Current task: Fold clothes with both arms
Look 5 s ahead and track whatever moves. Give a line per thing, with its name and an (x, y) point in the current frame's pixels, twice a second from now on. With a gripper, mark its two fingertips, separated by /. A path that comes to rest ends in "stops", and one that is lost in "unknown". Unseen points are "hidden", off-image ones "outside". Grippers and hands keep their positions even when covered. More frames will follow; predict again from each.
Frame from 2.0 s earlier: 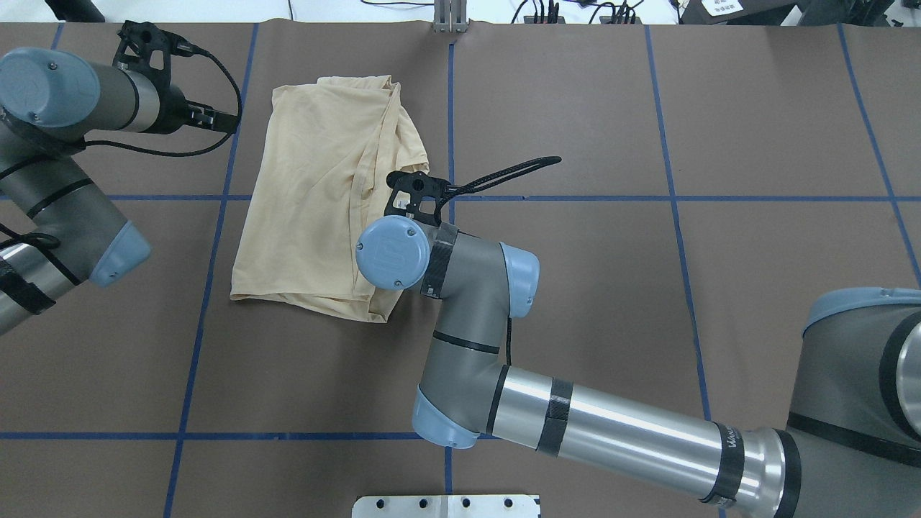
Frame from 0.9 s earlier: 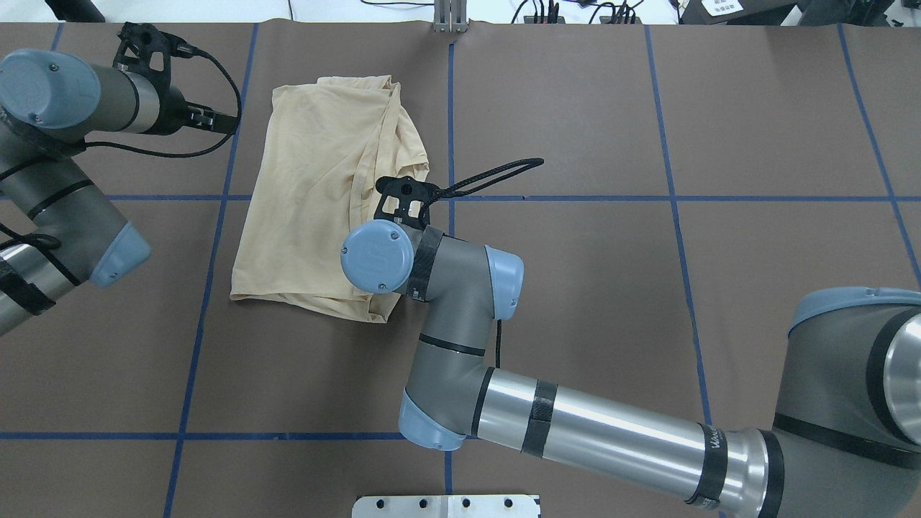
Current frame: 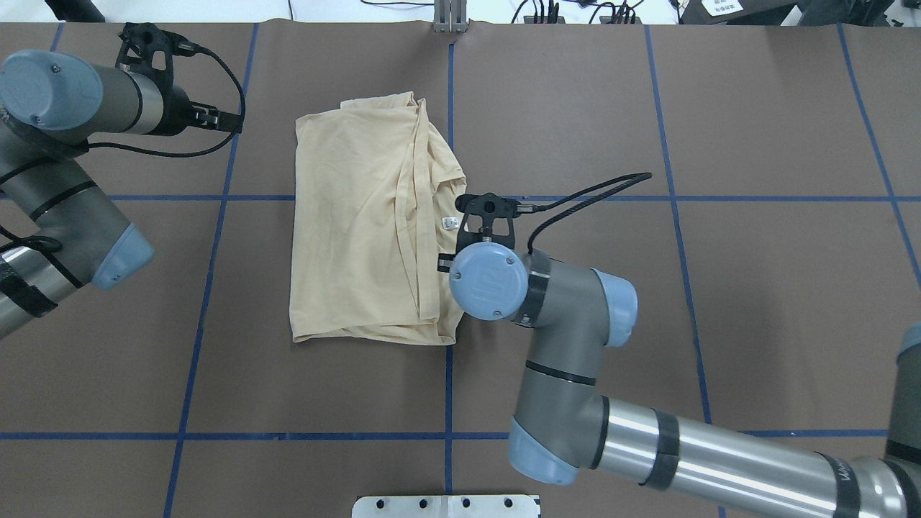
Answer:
cream shirt: (374, 224) (413, 246) (416, 252) (417, 253) (417, 253) (419, 253) (420, 253) (420, 253) (420, 253) (429, 252) (437, 252)
robot's right gripper: (477, 264)/(477, 264) (516, 288)/(517, 288) (516, 303)/(516, 303) (480, 275)/(511, 277) (421, 241)/(474, 244) (424, 252)/(475, 249) (426, 259)/(475, 252) (434, 262)/(482, 252) (441, 263)/(486, 250) (468, 260)/(493, 252) (516, 257)/(539, 248)

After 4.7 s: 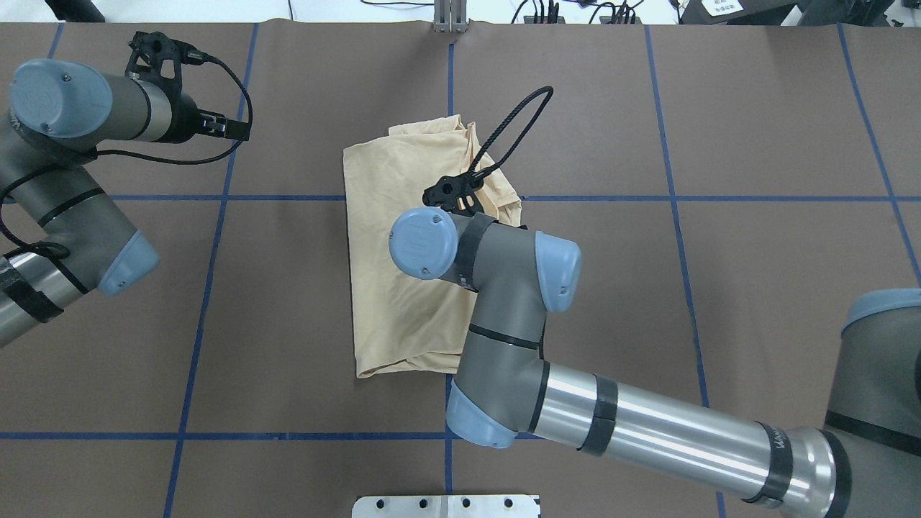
robot's left gripper: (197, 117)/(246, 131) (197, 118)/(246, 131) (202, 118)/(251, 130) (235, 160)/(286, 164) (298, 264)/(352, 258) (335, 352)/(389, 342) (346, 361)/(378, 355) (349, 362)/(378, 357) (356, 361)/(379, 357) (370, 358)/(371, 358) (370, 358)/(371, 357)
robot's right gripper: (489, 257)/(513, 249) (534, 255)/(558, 246) (518, 241)/(547, 232) (514, 252)/(574, 242) (542, 268)/(600, 263) (552, 272)/(609, 269) (551, 274)/(608, 270) (551, 276)/(608, 272) (550, 278)/(607, 274) (539, 290)/(595, 290) (527, 311)/(573, 321)

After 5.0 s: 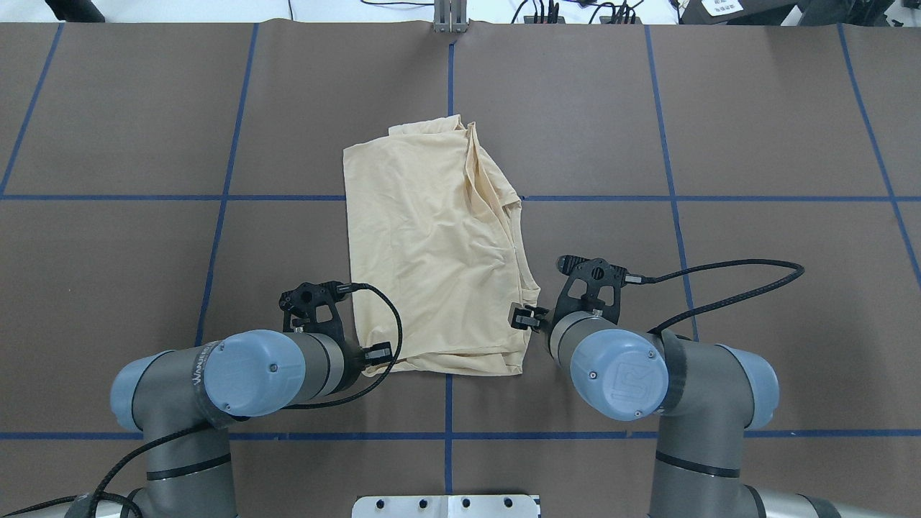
cream shirt: (437, 252) (437, 252) (437, 252) (437, 252) (437, 252) (439, 259) (455, 358) (452, 339) (450, 323) (447, 308) (447, 305)
robot's left gripper: (370, 357)/(371, 357) (370, 357)/(370, 357) (369, 358)/(370, 357) (369, 358)/(370, 358) (370, 358)/(370, 358) (381, 360)/(382, 360) (378, 426)/(379, 426) (368, 407)/(369, 407) (354, 319)/(354, 318) (360, 277)/(361, 277) (361, 253)/(362, 253)
robot's right gripper: (526, 311)/(572, 321) (514, 316)/(553, 325) (513, 326)/(540, 332) (517, 333)/(521, 334) (516, 336)/(517, 336) (517, 339)/(518, 339) (535, 418)/(536, 418) (532, 360)/(533, 360) (519, 285)/(520, 285) (516, 262)/(517, 262) (505, 244)/(506, 244)

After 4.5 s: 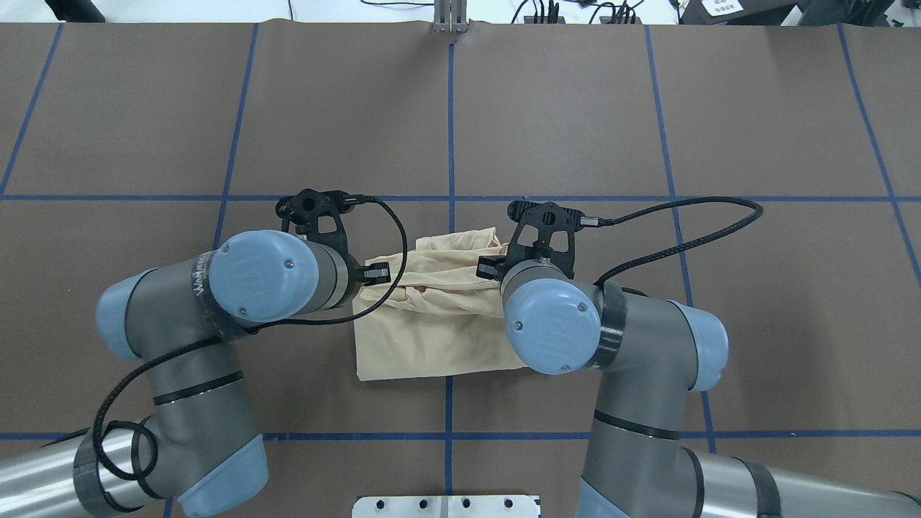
robot's left gripper: (359, 279)/(360, 279) (361, 254)/(362, 254) (324, 215)/(362, 219) (271, 185)/(325, 200) (267, 184)/(321, 199) (268, 184)/(321, 199) (267, 184)/(321, 198) (268, 184)/(322, 198) (269, 183)/(323, 197) (198, 195)/(258, 214) (59, 165)/(125, 194)
robot's right gripper: (518, 263)/(518, 263) (504, 245)/(505, 245) (491, 227)/(528, 230) (447, 271)/(505, 273) (427, 300)/(482, 296) (430, 302)/(483, 297) (451, 271)/(500, 264) (467, 188)/(511, 180) (443, 164)/(496, 157) (549, 141)/(610, 133) (766, 139)/(828, 119)

